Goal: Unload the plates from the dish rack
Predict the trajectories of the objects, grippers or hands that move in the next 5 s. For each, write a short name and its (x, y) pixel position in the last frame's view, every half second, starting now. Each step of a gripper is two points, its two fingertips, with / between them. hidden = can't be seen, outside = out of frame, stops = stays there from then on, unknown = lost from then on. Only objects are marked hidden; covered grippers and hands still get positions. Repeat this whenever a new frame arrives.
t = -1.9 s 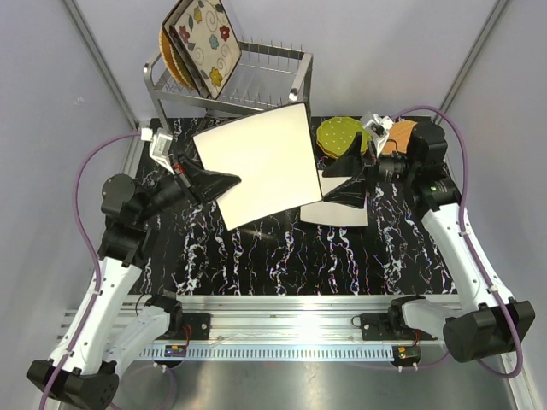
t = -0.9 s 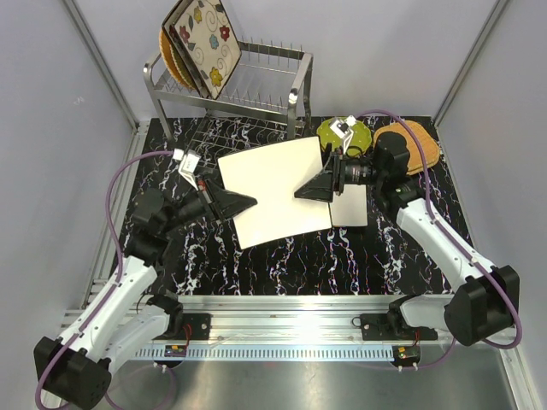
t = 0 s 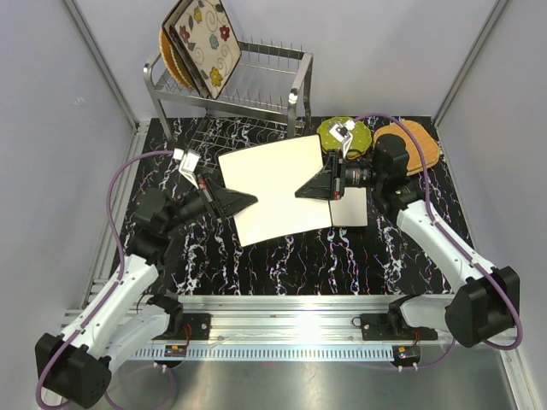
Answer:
white square plate: (277, 190) (302, 183) (325, 194) (337, 195) (336, 186) (335, 185) (334, 185) (334, 185) (336, 187) (338, 188) (340, 190)
robot's left gripper: (255, 195)/(256, 196) (236, 180)/(249, 191) (206, 177)/(230, 188) (198, 184)/(224, 193) (195, 184)/(222, 191) stops
robot's right gripper: (296, 192)/(296, 191) (315, 190)/(315, 190) (340, 199)/(341, 199) (351, 202)/(352, 203) (350, 190)/(352, 191) (348, 189)/(349, 190) (347, 189)/(349, 191) (346, 187)/(348, 190) (343, 187)/(351, 194) (344, 189)/(355, 197) (346, 193)/(359, 200)

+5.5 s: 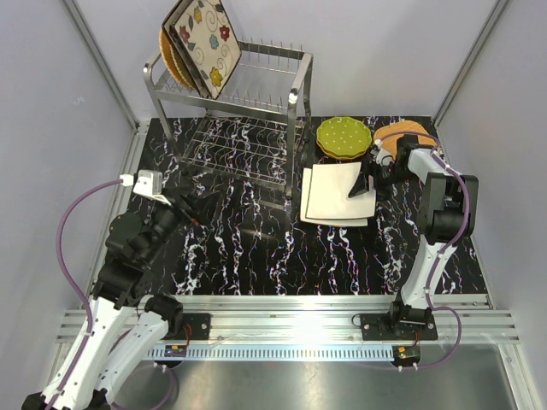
robot's left gripper: (192, 185)/(219, 191) (192, 187)/(219, 192) (191, 188)/(218, 193) (191, 188)/(218, 194) (191, 188)/(218, 194) (191, 188)/(218, 192) (184, 179)/(213, 181) (182, 164)/(212, 164) (180, 120)/(211, 114) (186, 73)/(204, 59) (193, 67)/(204, 54)
robot's right gripper: (349, 196)/(362, 202) (351, 199)/(365, 203) (353, 201)/(368, 205) (357, 202)/(372, 205) (359, 202)/(374, 205) (358, 200)/(373, 202) (351, 200)/(367, 201) (356, 196)/(373, 196) (355, 183)/(371, 180) (351, 179)/(365, 176) (350, 180)/(364, 177)

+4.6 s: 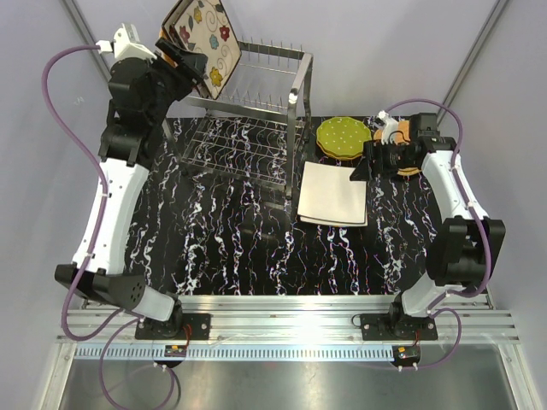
floral square plate: (209, 42) (209, 42) (209, 42) (208, 40) (210, 38) (210, 38) (211, 38) (211, 38) (210, 36) (209, 33) (205, 24)
robot's left gripper: (187, 70)/(203, 56) (193, 67)/(205, 54) (196, 71)/(209, 60) (194, 61)/(208, 56) (194, 55)/(202, 53) (198, 54)/(199, 54) (198, 52)/(198, 52) (197, 51)/(198, 51) (196, 48)/(197, 48) (195, 46)/(196, 46) (191, 38)/(192, 38)

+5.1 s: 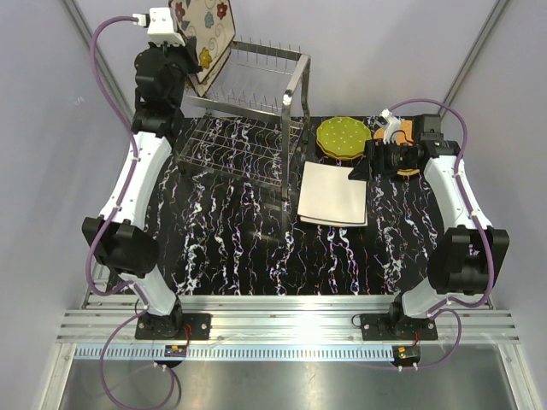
floral square plate: (203, 21) (192, 10) (186, 0) (189, 14) (207, 59) (231, 115) (248, 160) (267, 189) (279, 202) (280, 202) (284, 203)
robot's left gripper: (189, 35)/(190, 35) (179, 26)/(179, 26) (173, 18)/(174, 18) (173, 30)/(173, 30) (191, 86)/(191, 86) (211, 140)/(212, 140) (225, 177)/(225, 177) (246, 201)/(246, 201) (256, 207)/(256, 207) (257, 208)/(257, 208) (245, 193)/(256, 201)
robot's right gripper: (349, 177)/(363, 173) (349, 176)/(363, 172) (349, 173)/(363, 169) (349, 167)/(361, 160) (348, 164)/(359, 145) (343, 178)/(348, 155) (335, 212)/(333, 182) (318, 208)/(321, 187) (308, 204)/(313, 193) (306, 200)/(306, 198) (308, 202)/(308, 202)

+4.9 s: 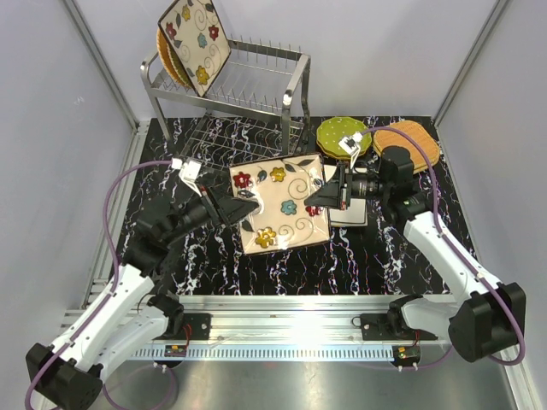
floral square plate: (280, 203) (310, 197) (320, 193) (330, 188) (334, 184) (334, 184) (336, 189) (339, 194) stops
robot's left gripper: (251, 198)/(257, 202) (215, 186)/(236, 195) (195, 192)/(221, 197) (192, 195)/(218, 199) (188, 196)/(215, 198) (190, 194)/(217, 196) (189, 193)/(217, 195) (189, 192)/(216, 194) (188, 192)/(215, 194) (185, 189)/(213, 190) (184, 182)/(212, 181)
robot's right gripper: (306, 200)/(306, 200) (333, 199)/(333, 199) (351, 207)/(351, 207) (354, 196)/(354, 196) (354, 185)/(354, 185) (354, 185)/(354, 185) (354, 189)/(355, 190) (352, 187)/(358, 193) (354, 189)/(366, 196) (356, 194)/(373, 198) (351, 198)/(369, 199)

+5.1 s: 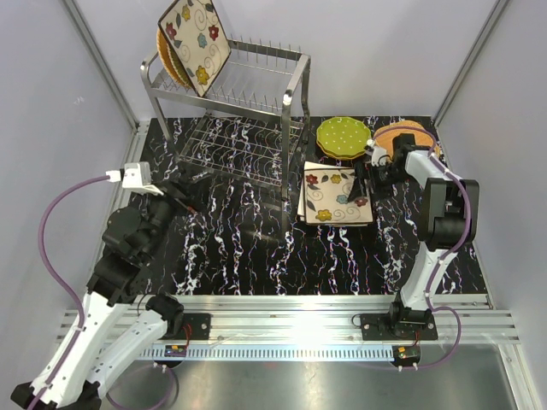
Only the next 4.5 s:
robot's left gripper: (181, 178)/(210, 176) (181, 146)/(213, 141) (172, 115)/(201, 107) (170, 82)/(194, 69) (173, 62)/(188, 49) (179, 62)/(191, 53) (186, 61)/(188, 60) (186, 55)/(189, 55) stops
robot's right gripper: (349, 201)/(367, 201) (352, 199)/(371, 197) (357, 183)/(377, 175) (350, 181)/(368, 171) stops

